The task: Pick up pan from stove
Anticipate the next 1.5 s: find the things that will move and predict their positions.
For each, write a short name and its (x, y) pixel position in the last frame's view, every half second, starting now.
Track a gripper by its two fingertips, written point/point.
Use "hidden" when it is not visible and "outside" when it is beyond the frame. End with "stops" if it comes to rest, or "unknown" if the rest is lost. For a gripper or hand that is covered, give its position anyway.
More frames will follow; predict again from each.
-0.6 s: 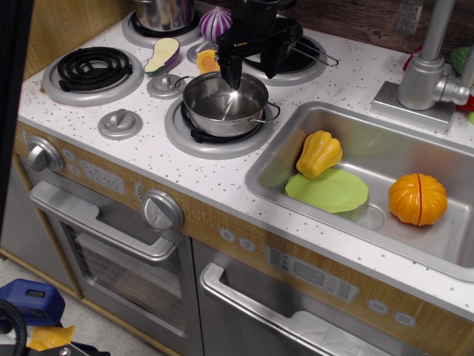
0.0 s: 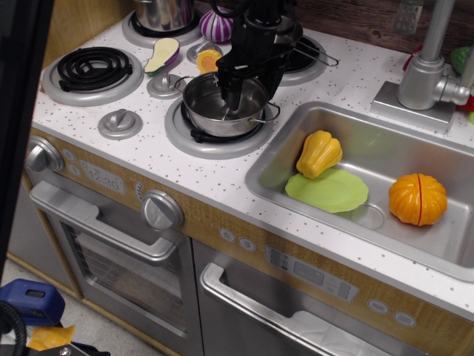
small two-handled steel pan: (226, 105) (216, 103) (204, 70) (209, 24)
black robot gripper: (233, 110)/(270, 99) (240, 89)/(252, 84) (235, 79)/(243, 76) outside

